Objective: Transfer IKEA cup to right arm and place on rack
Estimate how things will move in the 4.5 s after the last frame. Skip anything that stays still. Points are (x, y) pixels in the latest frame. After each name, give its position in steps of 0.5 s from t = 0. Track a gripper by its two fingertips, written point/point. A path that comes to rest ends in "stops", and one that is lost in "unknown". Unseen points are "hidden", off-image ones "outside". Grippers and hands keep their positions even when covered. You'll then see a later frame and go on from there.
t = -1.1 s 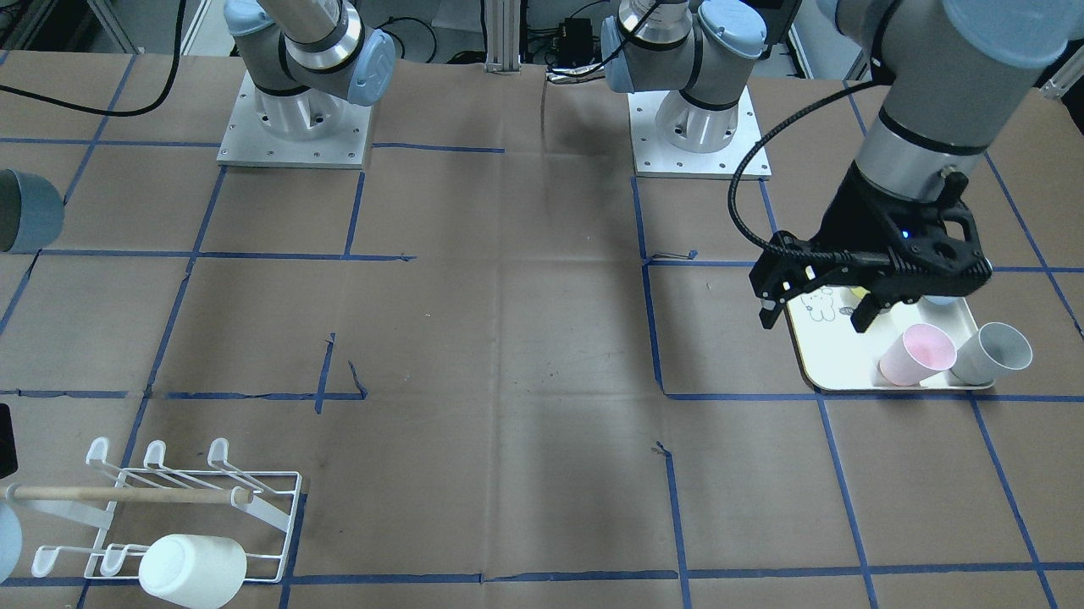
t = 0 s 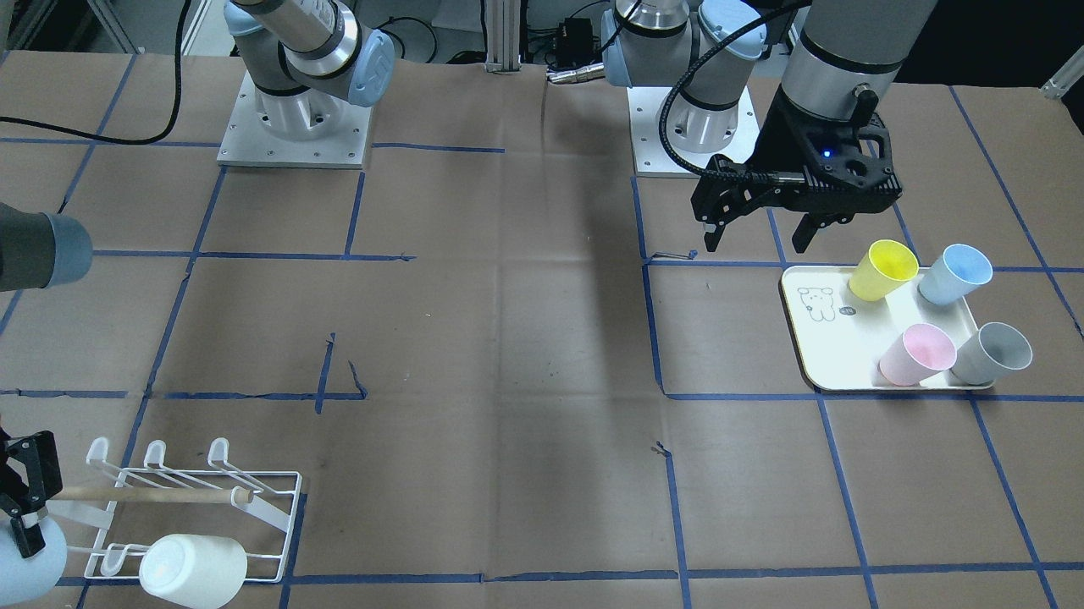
pale blue cup: (22, 560) (49, 562) (76, 565) stops
robot's right gripper: (28, 553)/outside (56, 547)/outside (70, 533)/outside (27, 504)/outside (72, 421)/outside (170, 321)/(72, 329) (241, 256)/(149, 259) (309, 193)/(227, 190) (317, 189)/(235, 187) (333, 190)/(252, 193)

